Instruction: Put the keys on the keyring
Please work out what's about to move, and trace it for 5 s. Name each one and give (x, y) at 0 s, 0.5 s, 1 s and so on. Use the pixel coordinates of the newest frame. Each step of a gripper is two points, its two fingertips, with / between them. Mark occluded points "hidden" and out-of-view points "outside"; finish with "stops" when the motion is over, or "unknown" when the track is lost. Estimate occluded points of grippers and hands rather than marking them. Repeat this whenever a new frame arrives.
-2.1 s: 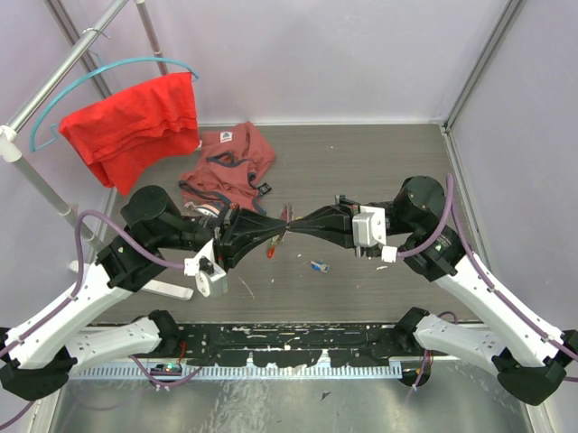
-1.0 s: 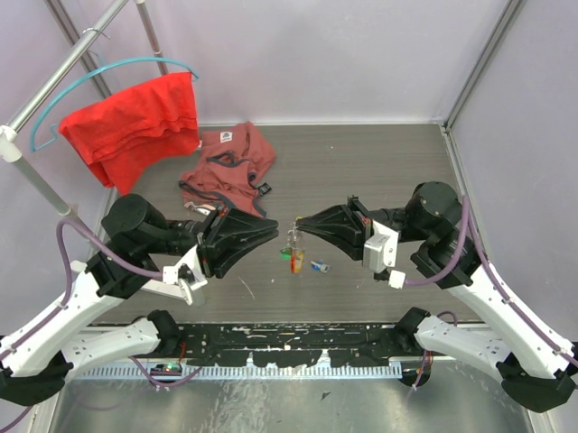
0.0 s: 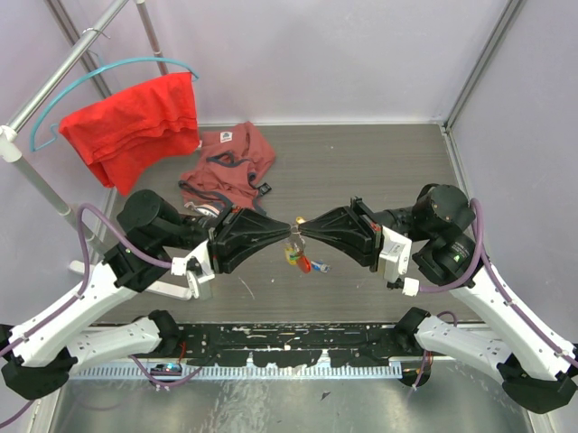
red-handled metal keyring holder with tagged keys: (297, 249) (297, 253) (295, 255) (300, 253) (301, 253) (301, 253) (302, 253) (299, 241) (299, 220) (305, 183) (308, 166)
robot's left gripper: (291, 229)/(291, 233) (292, 235)/(292, 236) (290, 243)/(290, 243) (286, 256)/(285, 257) (290, 246)/(290, 249) (294, 237)/(294, 239) (286, 230)/(286, 237) (278, 216)/(279, 228) (263, 205)/(267, 218) (268, 207)/(272, 220) (290, 183)/(295, 193)
robot's right gripper: (300, 228)/(300, 228) (299, 233)/(299, 233) (300, 237)/(300, 237) (303, 242)/(303, 242) (306, 241)/(306, 241) (305, 240)/(305, 240) (306, 241)/(306, 241) (306, 234)/(306, 234) (298, 187)/(298, 187) (308, 152)/(308, 152) (317, 140)/(317, 140)

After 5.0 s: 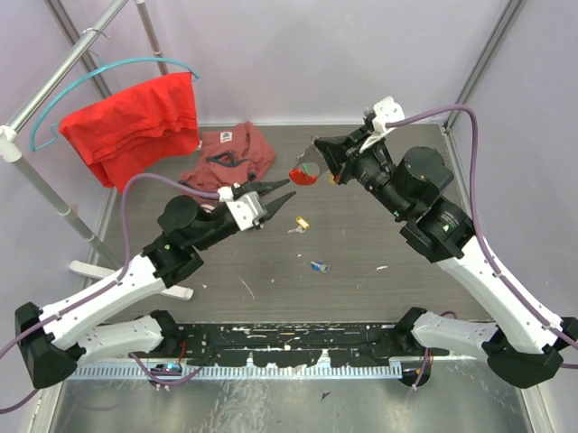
red-handled metal keyring holder with tagged keys: (308, 165) (305, 164) (304, 162) (280, 154) (280, 178) (280, 204) (281, 197) (284, 169) (288, 159) (291, 151) (292, 150)
robot's left gripper: (290, 181)/(295, 190) (289, 166)/(296, 174) (296, 171)/(296, 171) (271, 161)/(271, 161) (278, 173)/(278, 173) (273, 199)/(273, 199) (274, 198)/(274, 198) (278, 163)/(278, 163) (281, 154)/(281, 154) (282, 148)/(282, 148) (283, 148)/(283, 148)
robot's right gripper: (318, 140)/(318, 140) (317, 137)/(317, 137) (315, 140)/(315, 140) (327, 146)/(339, 140) (340, 146)/(357, 140) (343, 149)/(364, 142) (324, 180)/(350, 160) (304, 219)/(319, 197) (292, 228)/(309, 205) (285, 206)/(307, 187) (281, 203)/(301, 186)

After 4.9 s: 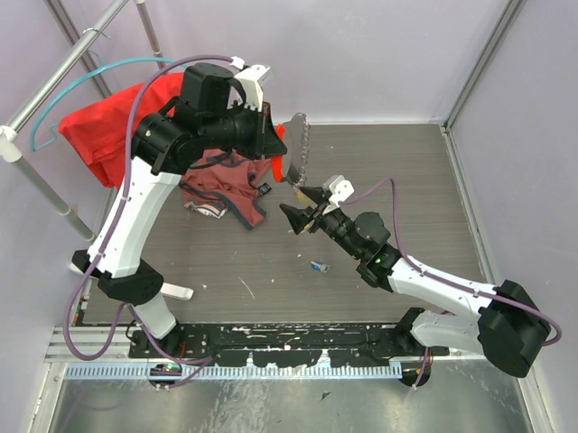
red-handled metal keyring holder with tagged keys: (292, 151) (293, 150) (288, 154) (282, 159) (290, 171) (309, 181) (305, 211) (309, 197) (284, 220) (290, 215) (299, 207)
robot's left gripper: (283, 148)/(283, 148) (284, 147)/(284, 147) (278, 146)/(278, 146) (270, 151)/(274, 151) (265, 154)/(276, 154) (256, 163)/(271, 163) (242, 163)/(262, 170) (244, 160)/(263, 170) (258, 151)/(272, 168) (282, 169)/(291, 189) (290, 173)/(298, 196)
robot's right gripper: (282, 204)/(301, 188) (289, 191)/(291, 189) (290, 193)/(290, 192) (289, 190)/(290, 190) (307, 186)/(308, 186) (326, 178)/(327, 177) (314, 190)/(314, 190) (318, 184)/(318, 184) (307, 186)/(307, 185) (302, 177)/(302, 177) (301, 174)/(301, 174)

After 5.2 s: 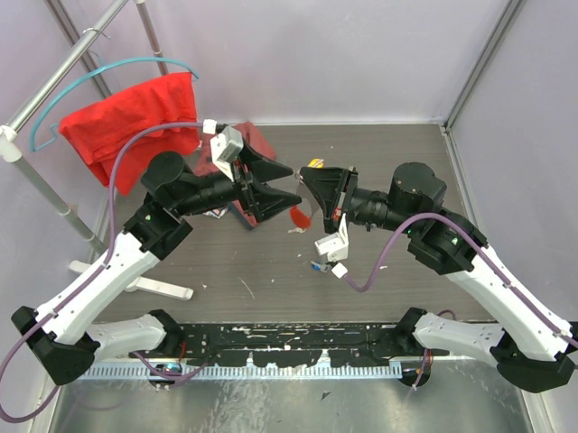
red-handled metal keyring holder with tagged keys: (303, 204) (301, 206) (301, 213) (299, 223) (297, 225) (298, 221) (299, 218) (299, 216) (293, 213) (278, 204) (264, 197)
robot's left gripper: (293, 172)/(301, 196) (289, 166)/(298, 191) (287, 183)/(289, 205) (294, 181)/(295, 198) (300, 185)/(300, 198) (301, 190)/(301, 197) (303, 192)/(303, 192) (304, 192)/(304, 192) (301, 190)/(301, 190) (283, 178)/(283, 178) (272, 172)/(272, 172)
robot's right gripper: (300, 173)/(300, 172) (299, 172)/(299, 172) (302, 177)/(302, 176) (302, 184)/(302, 184) (302, 184)/(302, 184) (302, 184)/(302, 184) (302, 184)/(302, 183) (307, 184)/(306, 180) (325, 180)/(325, 173) (335, 184)/(339, 173) (291, 190)/(307, 167)

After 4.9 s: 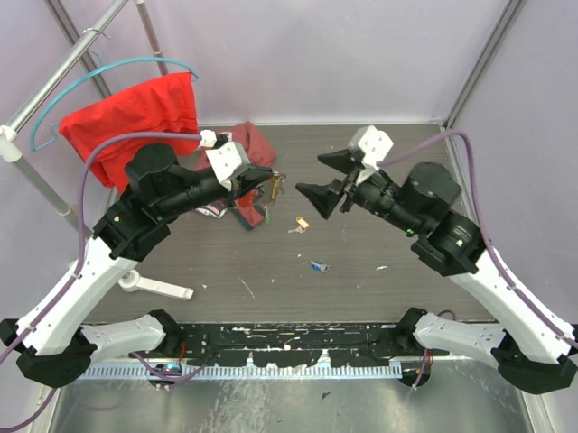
red-handled metal keyring holder with tagged keys: (265, 196) (264, 198) (265, 198) (269, 201) (274, 205) (275, 207) (272, 208) (270, 209) (272, 208) (273, 208) (273, 203)
robot's left gripper: (272, 171)/(272, 171) (274, 174)/(274, 174) (275, 177)/(275, 177) (273, 180)/(273, 180) (272, 188)/(272, 188) stops
robot's right gripper: (298, 184)/(318, 158) (291, 186)/(300, 169) (281, 186)/(288, 170) (289, 187)/(295, 172) (300, 202)/(306, 181) (297, 209)/(302, 187) (286, 207)/(289, 187) (281, 214)/(284, 190) (291, 212)/(295, 188) (283, 213)/(285, 189) (278, 200)/(278, 195)

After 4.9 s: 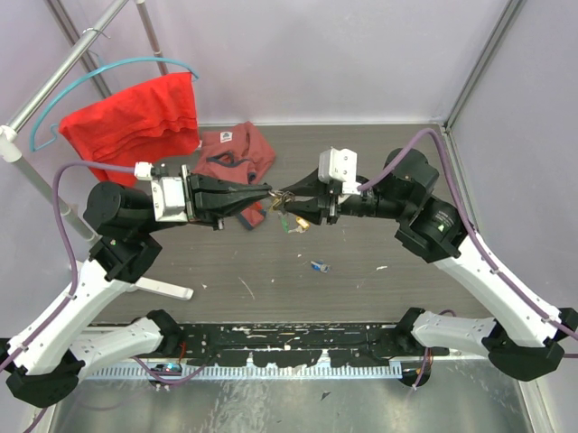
red-handled metal keyring holder with tagged keys: (273, 204) (290, 177) (310, 150) hidden hidden (317, 191) (302, 191) (290, 198) (287, 204) (289, 209) (291, 209)
robot's left gripper: (272, 189)/(272, 189) (261, 181)/(266, 202) (264, 166)/(275, 199) (238, 146)/(260, 172) (224, 148)/(249, 171) (234, 157)/(254, 185) (259, 168)/(273, 203) (274, 179)/(280, 207) (284, 187)/(286, 206) (289, 192)/(290, 203) (292, 197)/(292, 206)
robot's right gripper: (277, 203)/(279, 192) (309, 167)/(310, 166) (321, 155)/(322, 154) (331, 173)/(331, 172) (356, 192)/(356, 191) (325, 192)/(326, 191) (311, 196)/(311, 195) (304, 202)/(304, 201) (302, 210)/(302, 209) stops

